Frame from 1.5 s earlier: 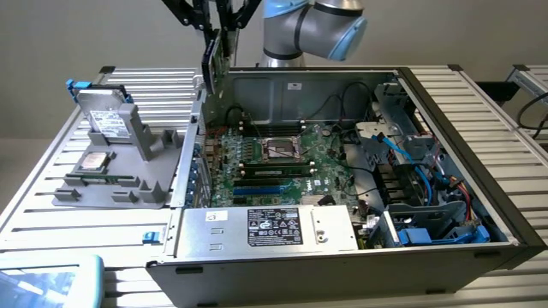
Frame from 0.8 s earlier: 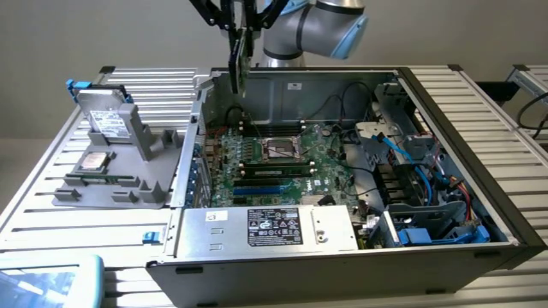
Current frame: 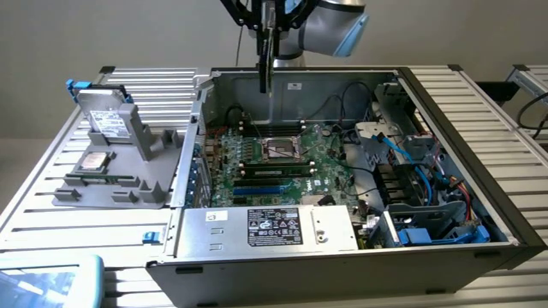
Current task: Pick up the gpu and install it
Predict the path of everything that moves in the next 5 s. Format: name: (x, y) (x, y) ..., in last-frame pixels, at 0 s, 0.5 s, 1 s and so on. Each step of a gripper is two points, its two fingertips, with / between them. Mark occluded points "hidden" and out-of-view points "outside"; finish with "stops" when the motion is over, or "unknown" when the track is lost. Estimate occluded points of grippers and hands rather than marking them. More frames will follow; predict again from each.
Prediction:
graphics card: (266, 56) (275, 56) (284, 56) (290, 57) (290, 60) (291, 64) (292, 67) stops
gripper: (273, 52)/(261, 51) (289, 52)/(277, 51) (294, 52)/(282, 51) (294, 52)/(282, 51) (296, 58)/(284, 57) (296, 63)/(284, 63) (296, 68)/(284, 67) stops

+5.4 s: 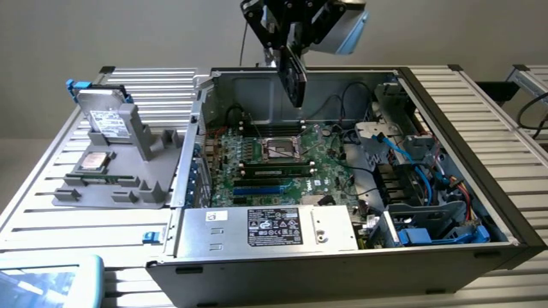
graphics card: (289, 70) (288, 70) (287, 70) (285, 70) (284, 70) (282, 70) (281, 70) (279, 70) (277, 70) stops
gripper: (291, 67)/(280, 68) (290, 66)/(279, 68) (289, 66)/(278, 68) (287, 66)/(277, 69) (286, 66)/(276, 69) (285, 66)/(276, 70) (283, 67)/(275, 71) (282, 67)/(275, 71) (281, 68)/(274, 73) stops

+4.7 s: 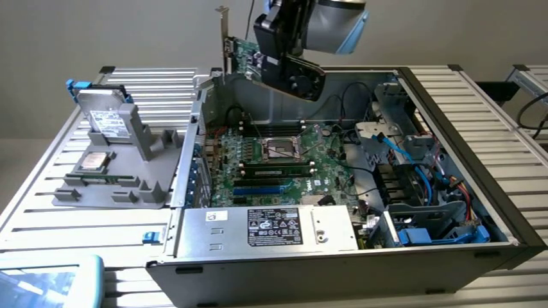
graphics card: (275, 70) (274, 71) (274, 72) (273, 74) (273, 75) (273, 76) (274, 77) (274, 78) (274, 80) (273, 84) (273, 88)
gripper: (279, 69)/(274, 75) (279, 70)/(274, 76) (278, 71)/(275, 77) (278, 73)/(276, 79) (279, 74)/(278, 81) (281, 76)/(281, 82) (281, 76)/(282, 83) (281, 76)/(282, 83) (281, 79)/(281, 85) (281, 82)/(281, 89) (281, 86)/(282, 93)

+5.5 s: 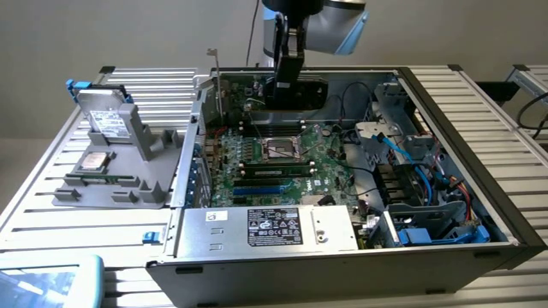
graphics card: (272, 92) (272, 96) (271, 101) (270, 106) (270, 110) (269, 115) (268, 119) (267, 122) (267, 123) stops
gripper: (279, 91)/(280, 97) (277, 95)/(278, 101) (277, 100)/(278, 106) (276, 105)/(277, 112) (276, 110)/(276, 116) (274, 114)/(275, 120) (274, 117)/(274, 124) (273, 121)/(274, 128) (273, 125)/(274, 132) stops

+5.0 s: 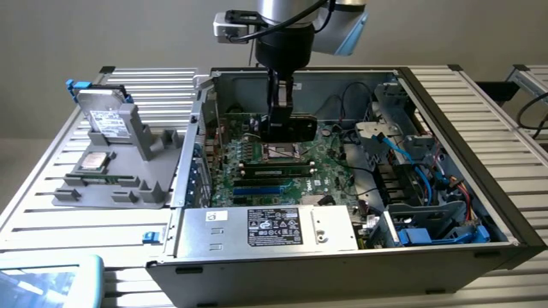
graphics card: (266, 127) (266, 127) (266, 128) (266, 130) (266, 134) (266, 137) (266, 140) (265, 144) (265, 147) (265, 150) (264, 153)
gripper: (273, 126)/(273, 133) (273, 127)/(273, 133) (273, 127)/(273, 134) (272, 128)/(273, 135) (272, 131)/(273, 138) (272, 135)/(273, 142) (272, 137)/(272, 145) (272, 141)/(272, 148) (272, 145)/(272, 152) (271, 148)/(272, 155) (270, 151)/(271, 158)

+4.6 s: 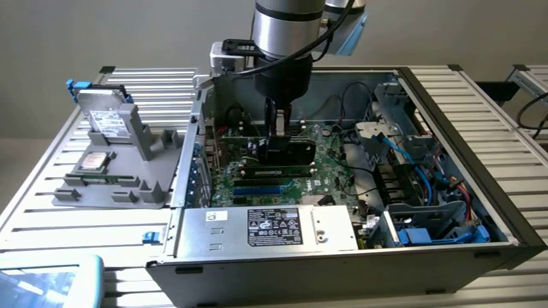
graphics card: (265, 151) (264, 154) (263, 157) (262, 160) (261, 161) (261, 162) stops
gripper: (271, 149)/(272, 156) (270, 151)/(271, 159) (270, 154)/(270, 162) (269, 157)/(269, 165) (268, 159)/(268, 167) stops

